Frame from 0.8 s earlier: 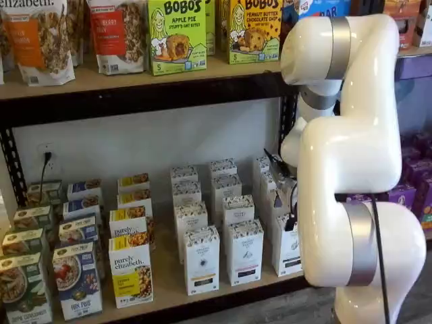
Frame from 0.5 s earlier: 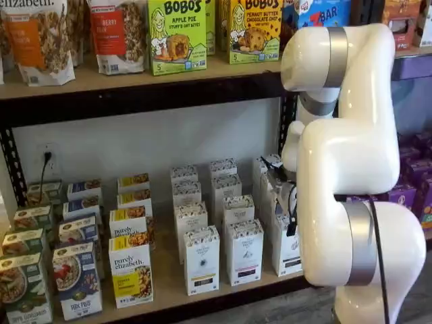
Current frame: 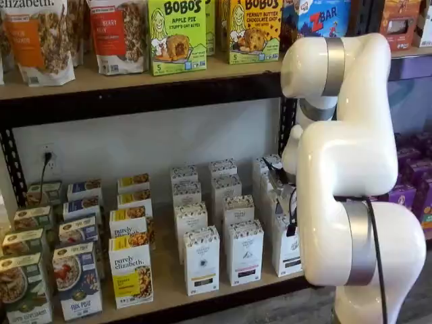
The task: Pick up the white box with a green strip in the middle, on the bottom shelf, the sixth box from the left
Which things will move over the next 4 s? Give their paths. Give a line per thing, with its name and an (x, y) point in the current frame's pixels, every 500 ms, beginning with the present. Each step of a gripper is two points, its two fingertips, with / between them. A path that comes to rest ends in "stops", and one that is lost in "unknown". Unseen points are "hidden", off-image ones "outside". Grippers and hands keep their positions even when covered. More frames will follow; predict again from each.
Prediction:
white box with green strip: (292, 244) (292, 244) (292, 244) (292, 244) (291, 245) (291, 247) (291, 244) (296, 238) (302, 234)
robot gripper: (279, 215)/(316, 210) (279, 220)/(314, 215) (279, 223)/(310, 219) (279, 224)/(307, 220) (278, 226)/(307, 221) (278, 228)/(307, 224) (278, 224)/(308, 220) (281, 216)/(313, 212) (286, 211)/(320, 206)

